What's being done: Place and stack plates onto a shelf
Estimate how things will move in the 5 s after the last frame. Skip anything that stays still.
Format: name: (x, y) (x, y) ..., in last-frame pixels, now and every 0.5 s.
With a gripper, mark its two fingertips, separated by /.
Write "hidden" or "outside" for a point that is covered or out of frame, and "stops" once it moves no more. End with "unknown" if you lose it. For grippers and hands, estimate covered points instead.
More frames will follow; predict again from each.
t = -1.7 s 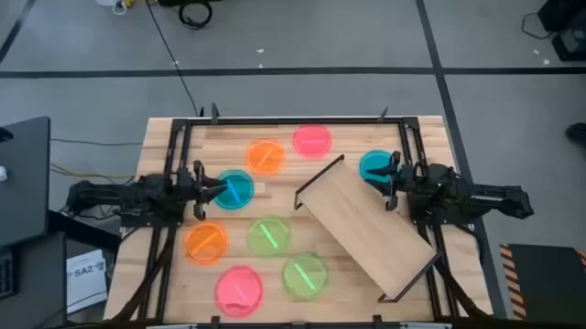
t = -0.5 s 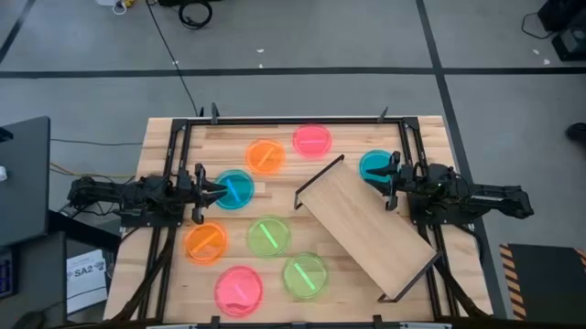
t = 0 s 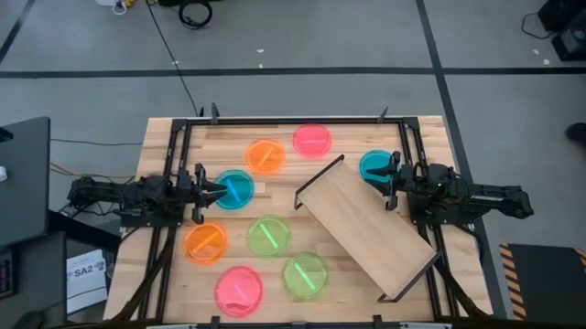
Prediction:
robot's right gripper: (365, 178)/(366, 170) (366, 177)/(367, 169) (371, 165)/(373, 157) (387, 132)/(392, 127) (385, 126)/(392, 123) (378, 137)/(384, 134) (377, 145)/(382, 141) (376, 151)/(381, 146) (375, 154)/(379, 150) (371, 152)/(374, 147) (369, 149)/(372, 144)

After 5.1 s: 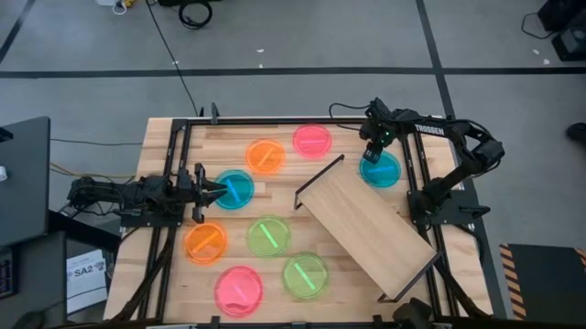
teal plate: (379, 168) (379, 168) (379, 168) (379, 168) (379, 168) (375, 164) (374, 164) (374, 164) (373, 166) (373, 160) (373, 148)
robot's right gripper: (369, 150)/(372, 145) (371, 153)/(372, 147) (370, 153)/(372, 147) (369, 153)/(370, 147) (369, 154)/(370, 148) (369, 153)/(369, 149) (371, 152)/(371, 151) (371, 152)/(371, 152) (372, 149)/(372, 149) (375, 142)/(375, 142) (382, 129)/(382, 129)

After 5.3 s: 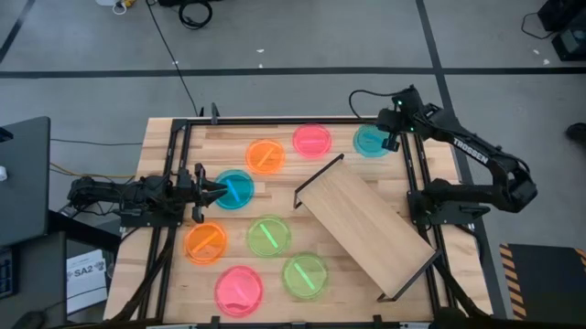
teal plate: (373, 140) (373, 121) (376, 121) (365, 164) (354, 190) (351, 194) (347, 197) stops
robot's right gripper: (384, 123)/(384, 123) (390, 99)/(390, 99) (392, 103)/(392, 103) (376, 141)/(376, 141) (359, 165)/(359, 165) (351, 172)/(351, 171) (350, 174)/(350, 174) (347, 174)/(347, 173) (347, 174)/(347, 172) (347, 176)/(347, 170) (354, 176)/(353, 170)

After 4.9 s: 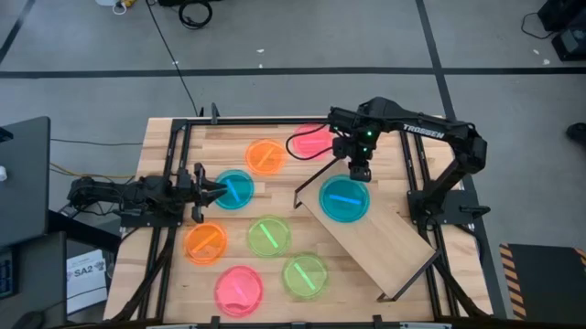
robot's left gripper: (228, 186)/(228, 191) (225, 180)/(225, 185) (222, 163)/(223, 167) (236, 147)/(238, 150) (245, 135)/(248, 137) (240, 135)/(243, 136) (241, 145)/(244, 146) (243, 148)/(246, 149) (245, 155)/(248, 156) (247, 156)/(248, 156) (250, 151)/(250, 151)
robot's right gripper: (353, 177)/(353, 171) (351, 164)/(350, 157) (354, 152)/(355, 145) (350, 145)/(352, 137) stops

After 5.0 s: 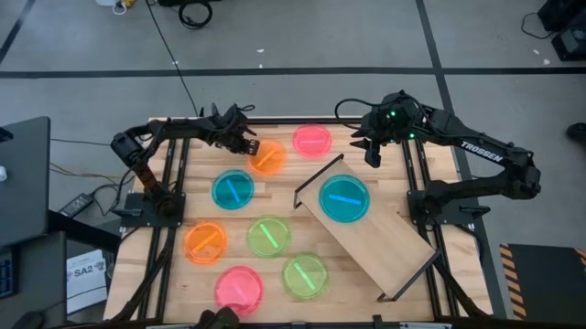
orange plate: (266, 157) (282, 141) (299, 125) (315, 123) (316, 121) (316, 121) (318, 121) (319, 120) (319, 121) (334, 104) (349, 106)
robot's left gripper: (250, 151)/(250, 151) (261, 127)/(261, 127) (279, 117)/(279, 117) (295, 114)/(295, 114) (295, 112)/(295, 112) (295, 112)/(295, 112) (297, 112)/(297, 112) stops
robot's right gripper: (350, 145)/(351, 137) (350, 144)/(352, 137) (349, 108)/(354, 103) (347, 99)/(352, 94) (333, 108)/(338, 102) (331, 108)/(336, 103) (333, 108)/(335, 105) (334, 107)/(335, 106) (334, 106)/(334, 106) (348, 91)/(348, 91) (370, 87)/(371, 87)

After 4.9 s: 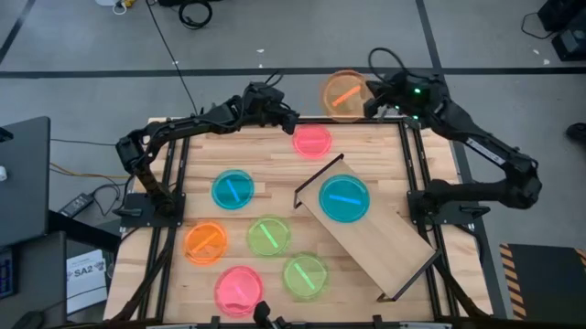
orange plate: (346, 96) (363, 145) (380, 197) (384, 219) (388, 241) (386, 246) stops
robot's left gripper: (295, 113)/(299, 115) (295, 113)/(299, 116) (295, 113)/(299, 116) (295, 113)/(299, 116) (295, 114)/(299, 116) (295, 113)/(299, 116) (295, 113)/(299, 116) (295, 113)/(299, 116) (294, 115)/(297, 118) (294, 126)/(297, 129) (270, 170)/(272, 174)
robot's right gripper: (367, 83)/(367, 83) (377, 130)/(377, 130) (389, 177)/(389, 177) (386, 207)/(387, 207) (394, 215)/(394, 215) (391, 220)/(391, 219) (391, 221)/(391, 219) (394, 221)/(397, 216) (396, 213)/(398, 208) (382, 176)/(385, 170) (375, 165)/(378, 159)

